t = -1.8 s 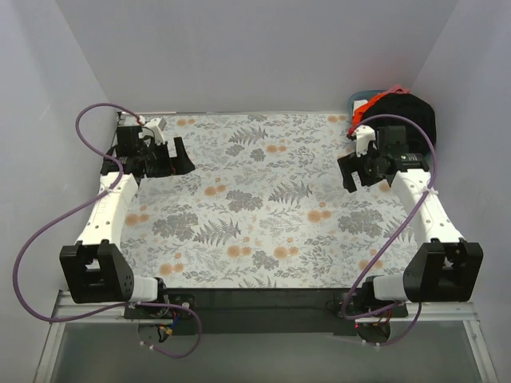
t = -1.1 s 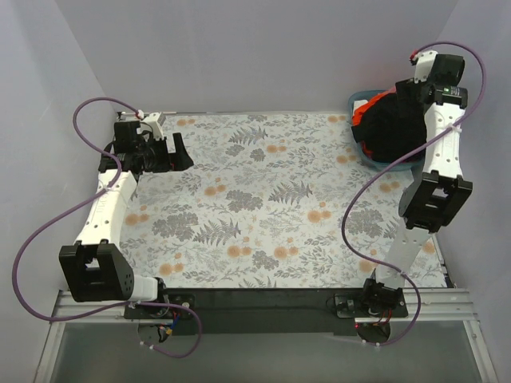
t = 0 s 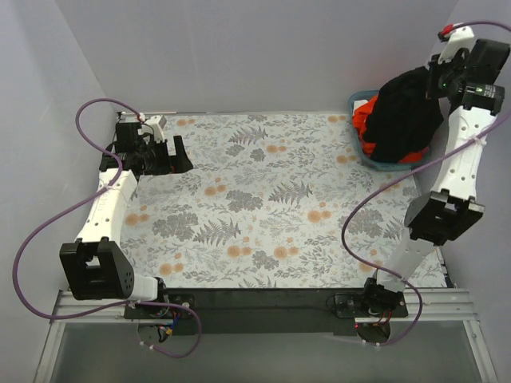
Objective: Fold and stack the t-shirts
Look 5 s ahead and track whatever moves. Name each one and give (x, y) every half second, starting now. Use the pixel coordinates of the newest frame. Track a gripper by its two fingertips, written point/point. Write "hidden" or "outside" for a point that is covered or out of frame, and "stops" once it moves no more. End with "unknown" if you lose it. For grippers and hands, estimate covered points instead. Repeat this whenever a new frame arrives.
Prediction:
black t-shirt: (405, 115) (365, 107) (289, 180) (284, 191) (280, 200) (271, 206) (244, 205) (238, 206) stops
robot's left gripper: (178, 174)/(195, 155) (176, 167)/(190, 146) (170, 162)/(180, 139) (184, 180)/(199, 165) (233, 215)/(251, 215) (226, 198)/(226, 198) (191, 191)/(191, 191) (190, 200)/(190, 200) (181, 196)/(181, 196) (145, 177)/(156, 164) (208, 212)/(222, 212)
robot's right gripper: (424, 79)/(424, 79) (432, 1)/(432, 1) (295, 113)/(299, 108) (320, 159)/(341, 146) (326, 238)/(340, 222) (316, 236)/(323, 232) (311, 224)/(312, 224) (276, 242)/(282, 224) (274, 230)/(274, 230) (320, 207)/(320, 207) (320, 202)/(320, 202)

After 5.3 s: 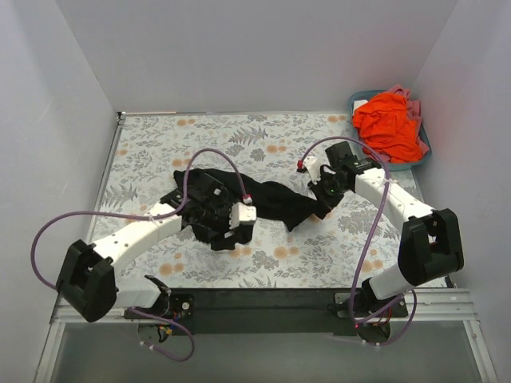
black t-shirt: (240, 203) (244, 198) (260, 156) (262, 129) (262, 125) (260, 163) (257, 154) (253, 133) (252, 137) (255, 167) (258, 183)
robot's left gripper: (231, 239)/(240, 251) (245, 246)/(246, 247) (181, 112)/(181, 112) (144, 67)/(144, 67) (108, 74)/(108, 74) (88, 68)/(88, 68) (142, 30)/(142, 30) (156, 85)/(156, 85) (173, 170)/(173, 170) (168, 210)/(169, 211) (154, 188)/(166, 187)
robot's right gripper: (320, 206)/(320, 206) (325, 201)/(325, 201) (364, 130)/(364, 130) (390, 75)/(390, 75) (436, 64)/(436, 64) (464, 51)/(464, 51) (398, 24)/(398, 24) (370, 72)/(370, 72) (339, 163)/(339, 163) (347, 197)/(347, 196) (343, 172)/(351, 159)

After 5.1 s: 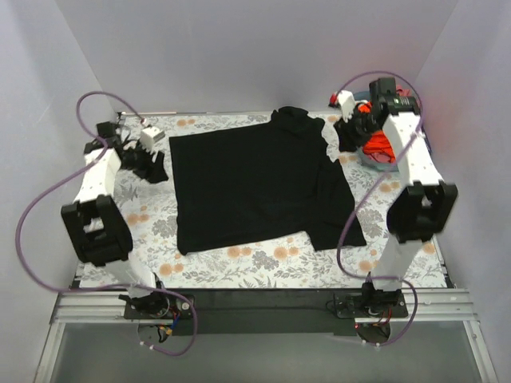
robot's left gripper: (164, 178)/(174, 175) (178, 159)/(185, 151) (182, 155)/(189, 147) (181, 149)/(188, 141) (184, 143)/(191, 135) (184, 147)/(191, 141) (173, 146)/(180, 140) (168, 133)/(179, 121) (176, 198)/(188, 188) (171, 220)/(184, 212) (166, 212)/(178, 204)
robot's right gripper: (339, 148)/(345, 141) (323, 147)/(327, 145) (327, 152)/(330, 150) (325, 153)/(328, 151) (324, 153)/(327, 151) (330, 155)/(333, 153) (340, 159)/(343, 157) (340, 138)/(352, 130) (333, 183)/(339, 178) (341, 213)/(346, 208) (347, 221)/(354, 214)

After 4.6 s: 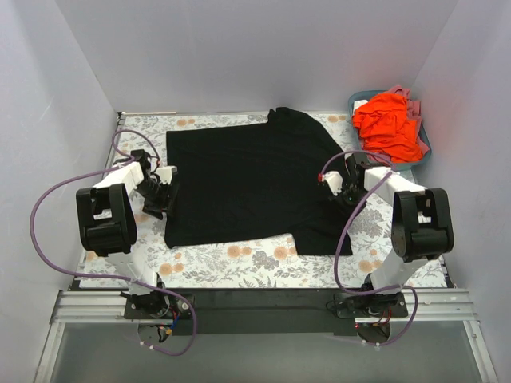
black t-shirt: (258, 183) (262, 187) (263, 188) (264, 182) (264, 179) (264, 179) (264, 179) (265, 180) (266, 182) (267, 183) (271, 177)
robot's left gripper: (170, 222)/(183, 215) (168, 200)/(181, 192) (180, 213)/(193, 206) (180, 188)/(192, 180) (175, 198)/(190, 191) (175, 225)/(190, 218) (175, 240)/(189, 237) (179, 240)/(189, 243) (183, 256)/(190, 261) (184, 253)/(184, 253) (181, 229)/(181, 229)
robot's right gripper: (344, 224)/(349, 218) (343, 207)/(351, 198) (334, 222)/(341, 214) (326, 191)/(337, 181) (347, 219)/(356, 199) (358, 228)/(371, 217) (349, 228)/(356, 223) (351, 229)/(351, 229) (354, 228)/(354, 228) (357, 229)/(357, 229) (369, 208)/(369, 208)

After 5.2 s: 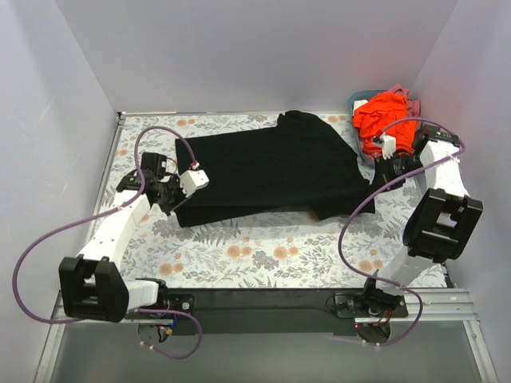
black t-shirt: (273, 172) (272, 168) (271, 167) (271, 167) (271, 167) (270, 166) (270, 166) (269, 166) (267, 167) (261, 168) (261, 168)
robot's left gripper: (184, 213)/(184, 213) (186, 197)/(186, 197) (187, 193)/(187, 193) (187, 193)/(187, 193) (187, 194)/(187, 194) (170, 196)/(187, 190) (184, 220)/(198, 209) (195, 220)/(196, 218) (185, 219)/(185, 219) (169, 215)/(175, 209) (170, 218)/(182, 205)
robot's right gripper: (370, 193)/(370, 193) (362, 173)/(362, 173) (358, 171)/(358, 171) (351, 164)/(351, 164) (349, 165)/(352, 163) (353, 172)/(368, 165) (359, 188)/(373, 184) (361, 192)/(375, 188) (362, 195)/(375, 191) (359, 199)/(372, 195) (346, 208)/(358, 204)

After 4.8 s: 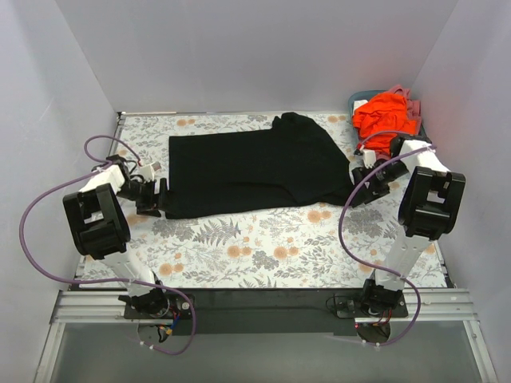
robot's left gripper: (168, 218)/(180, 205) (177, 216)/(185, 206) (181, 211)/(181, 211) (174, 208)/(174, 208) (168, 213)/(170, 211) (177, 155)/(191, 148) (276, 205)/(288, 208) (287, 216)/(299, 214) (287, 221)/(300, 212) stops
robot's right gripper: (352, 206)/(364, 202) (345, 205)/(355, 201) (353, 199)/(353, 199) (359, 196)/(359, 196) (352, 205)/(355, 202) (352, 182)/(360, 178) (332, 189)/(340, 189) (332, 192)/(333, 192) (335, 190)/(339, 190) stops

